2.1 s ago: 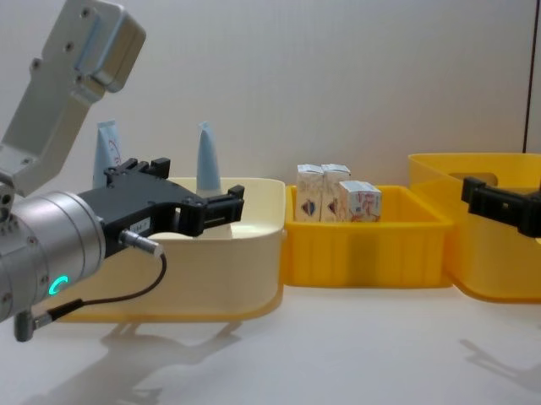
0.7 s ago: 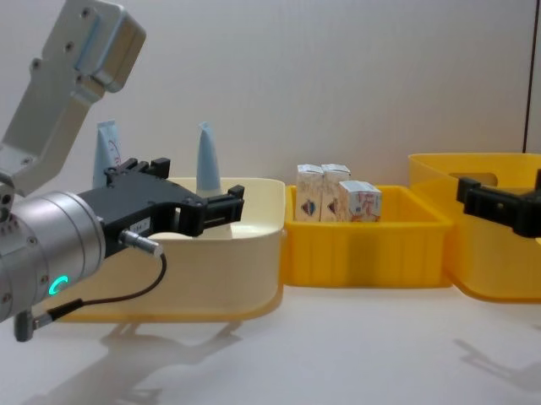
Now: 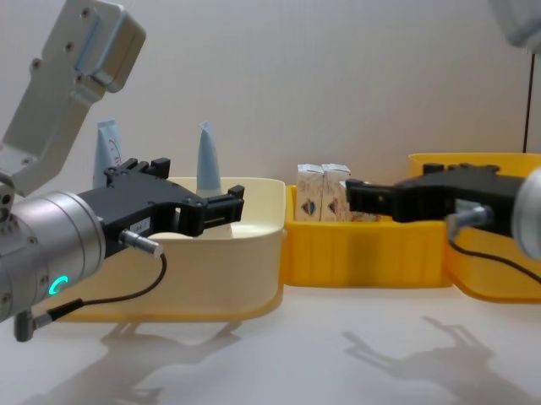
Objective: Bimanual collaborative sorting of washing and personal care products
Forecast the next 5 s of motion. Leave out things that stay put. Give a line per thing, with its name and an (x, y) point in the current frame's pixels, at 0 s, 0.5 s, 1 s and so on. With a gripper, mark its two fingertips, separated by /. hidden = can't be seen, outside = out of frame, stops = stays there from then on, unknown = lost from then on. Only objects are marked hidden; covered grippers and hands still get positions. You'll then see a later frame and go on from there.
red and white patterned pack: (359, 225) (359, 225) (359, 225) (359, 225) (359, 225) (359, 225) (359, 225) (357, 225) (352, 225) (350, 212) (362, 165)
right gripper: (349, 194)/(428, 175) (342, 167)/(413, 159) (364, 134)/(434, 132) (353, 139)/(422, 139) (335, 161)/(405, 157) (320, 180)/(391, 174) (314, 187)/(383, 181) (313, 192)/(375, 187) (321, 192)/(367, 189) (326, 179)/(366, 176) (340, 129)/(378, 128)

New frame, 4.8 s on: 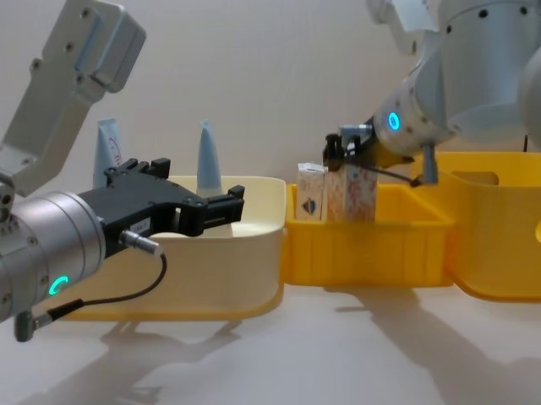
red and white patterned pack: (352, 192) (377, 123) (448, 75) (493, 73) hidden hidden hidden hidden hidden hidden hidden
left gripper: (163, 168)/(239, 201) (163, 168)/(239, 201) (163, 168)/(239, 201) (163, 168)/(239, 201) (163, 168)/(239, 201) (163, 168)/(239, 201) (163, 165)/(239, 197) (172, 162)/(247, 188) (166, 171)/(244, 190) (154, 183)/(236, 199) (163, 183)/(243, 197)
right gripper: (329, 159)/(368, 157) (356, 82)/(394, 84) (429, 31)/(467, 34) (476, 28)/(514, 31) (451, 82)/(521, 84) (427, 102)/(496, 103) (423, 107)/(490, 110) stops

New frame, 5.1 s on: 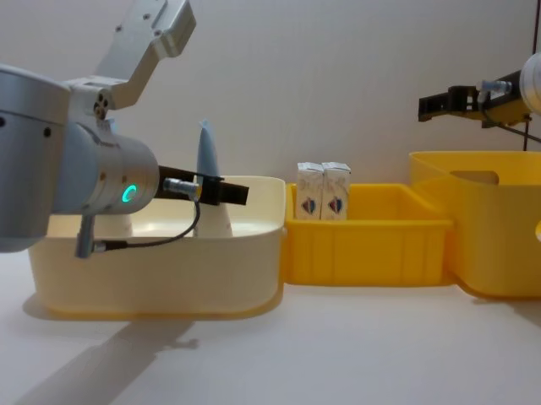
blue and white tube: (211, 203) (211, 203) (211, 203) (211, 203) (209, 202) (208, 202) (207, 189) (206, 119) (213, 25) (222, 1) (230, 4)
left gripper: (166, 182)/(245, 196) (171, 172)/(249, 183) (175, 167)/(247, 177) (193, 166)/(234, 172) (206, 166)/(226, 170) (206, 166)/(225, 169) (205, 153)/(224, 157) (203, 84)/(222, 86) (201, 0)/(221, 0) outside outside
right gripper: (421, 110)/(489, 112) (421, 110)/(489, 112) (421, 110)/(489, 112) (421, 110)/(489, 112) (421, 110)/(489, 112) (421, 110)/(489, 112) (421, 110)/(489, 112) (418, 107)/(484, 109) (396, 96)/(453, 94) (361, 91)/(402, 85) (333, 87)/(369, 82)

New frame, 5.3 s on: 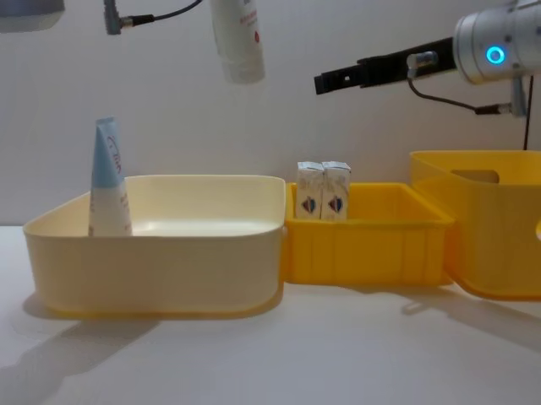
blue and white tube: (234, 5) (238, 8) (243, 12) (248, 18) (258, 26) (265, 35) (267, 41) (263, 46) (264, 46) (266, 44) (311, 36)
right gripper: (317, 85)/(350, 79) (291, 98)/(323, 90) (270, 108)/(300, 99) (264, 108)/(294, 97) (260, 96)/(290, 85) (259, 83)/(289, 73) (249, 76)/(278, 67) (237, 75)/(265, 66) (234, 73)/(259, 65) (239, 70)/(258, 64) (286, 62)/(302, 58)

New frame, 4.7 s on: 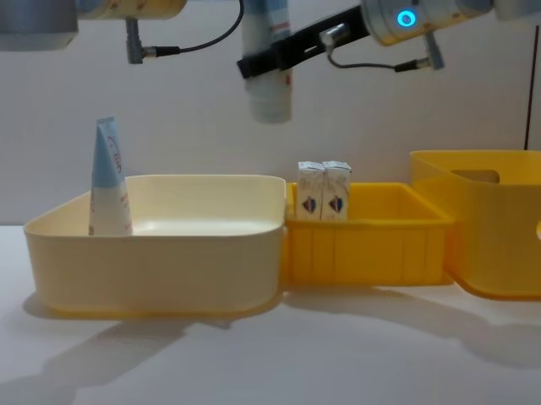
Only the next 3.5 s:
blue and white tube: (267, 43) (340, 31) (411, 26) (471, 46) (493, 113) (516, 181) (519, 183) (522, 185)
right gripper: (241, 69)/(257, 64) (316, 58)/(332, 54) (387, 53)/(405, 51) (448, 74)/(467, 72) (472, 116)/(491, 113) (495, 159)/(516, 154) (498, 166)/(527, 161) (500, 172)/(539, 167)

